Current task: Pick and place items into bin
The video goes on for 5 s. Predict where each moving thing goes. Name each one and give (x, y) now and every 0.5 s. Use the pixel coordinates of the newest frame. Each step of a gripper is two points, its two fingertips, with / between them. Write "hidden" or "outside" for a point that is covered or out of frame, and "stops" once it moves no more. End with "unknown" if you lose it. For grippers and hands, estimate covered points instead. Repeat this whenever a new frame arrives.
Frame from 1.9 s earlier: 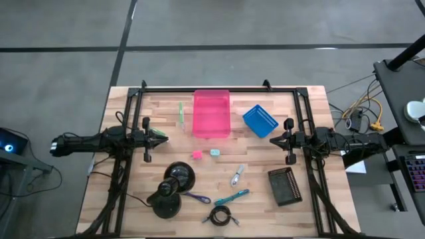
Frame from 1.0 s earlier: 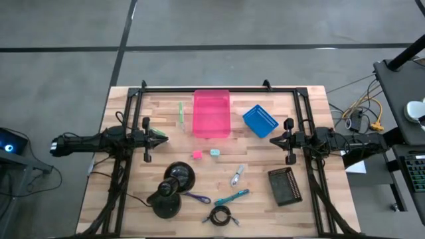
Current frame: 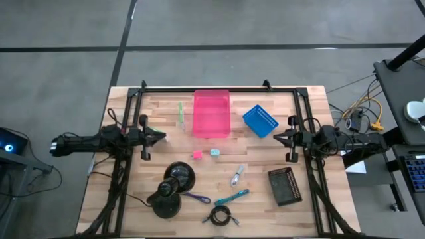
robot's left gripper: (166, 135)/(166, 135) (163, 128)/(163, 130) (168, 124)/(169, 134) (165, 128)/(168, 135) (158, 132)/(161, 139) (162, 131)/(162, 139) (161, 128)/(161, 137) (161, 127)/(161, 135) (163, 129)/(163, 137) stops

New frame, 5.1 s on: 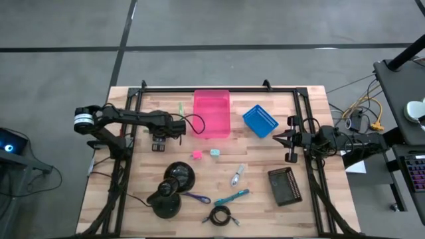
white and green box: (157, 135) (157, 134) (159, 131) (174, 117) (192, 113) (206, 116) (215, 117) (222, 119) stops
robot's left gripper: (162, 132)/(162, 134) (163, 131)/(162, 133) (165, 126)/(165, 128) (172, 113)/(172, 115) (191, 112)/(191, 114) (206, 116)/(206, 117) (215, 115)/(215, 117) (221, 117)/(221, 118) stops
robot's right gripper: (272, 137)/(272, 137) (272, 137)/(272, 137) (272, 137)/(272, 137) (273, 136)/(273, 136) (272, 137)/(272, 135) (268, 136)/(270, 128) (264, 135)/(266, 125) (250, 131)/(253, 121) (230, 124)/(233, 114) (226, 120)/(228, 111) (228, 116)/(229, 115)

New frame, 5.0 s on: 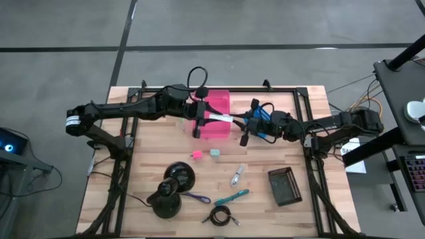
white and green box: (220, 118) (226, 111) (242, 106) (256, 102) hidden hidden hidden (260, 122) stops
robot's left gripper: (221, 114)/(221, 118) (218, 102)/(219, 106) (206, 92)/(208, 96) (201, 92)/(202, 96) (202, 94)/(203, 98) (202, 94)/(204, 98) (202, 94)/(204, 98) (202, 94)/(204, 98) (202, 94)/(204, 98) (200, 99)/(201, 102) (200, 98)/(201, 102)
robot's right gripper: (228, 116)/(229, 115) (236, 113)/(236, 111) (251, 111)/(252, 110) (264, 115)/(265, 114) (268, 123)/(269, 122) (268, 124)/(269, 123) (271, 120)/(271, 119) (269, 121)/(273, 118) (263, 117)/(266, 114) (239, 115)/(241, 111) (237, 124)/(238, 120)

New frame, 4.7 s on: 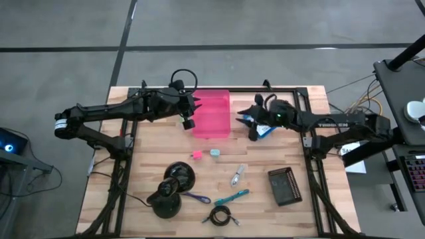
robot's left gripper: (200, 99)/(201, 102) (196, 94)/(198, 97) (181, 91)/(188, 95) (183, 98)/(190, 101) (183, 103)/(190, 107) (179, 107)/(186, 111) (178, 108)/(185, 111) (181, 109)/(188, 112) (178, 112)/(184, 115) (182, 112)/(187, 115) (184, 116)/(186, 117)
robot's right gripper: (235, 119)/(236, 114) (238, 126)/(239, 122) stops

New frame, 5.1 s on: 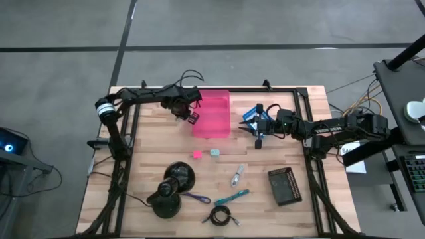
white and green box: (181, 112) (187, 101) (214, 101) (218, 108) (219, 110) (220, 111) (226, 106) (240, 108) (257, 116) (259, 119) (259, 120)
robot's left gripper: (183, 115)/(185, 116) (191, 97)/(191, 98) (211, 102)/(211, 104) (216, 107)/(215, 109) (216, 109)/(216, 110) (215, 110)/(215, 112) (214, 105)/(214, 110) (212, 99)/(212, 107) stops
robot's right gripper: (238, 127)/(238, 124) (238, 128)/(238, 125) (237, 130)/(237, 123) (229, 123)/(230, 110) (220, 116)/(221, 103) (219, 113)/(219, 106) (225, 110)/(225, 109) (247, 105)/(247, 104) (260, 115)/(260, 114) stops

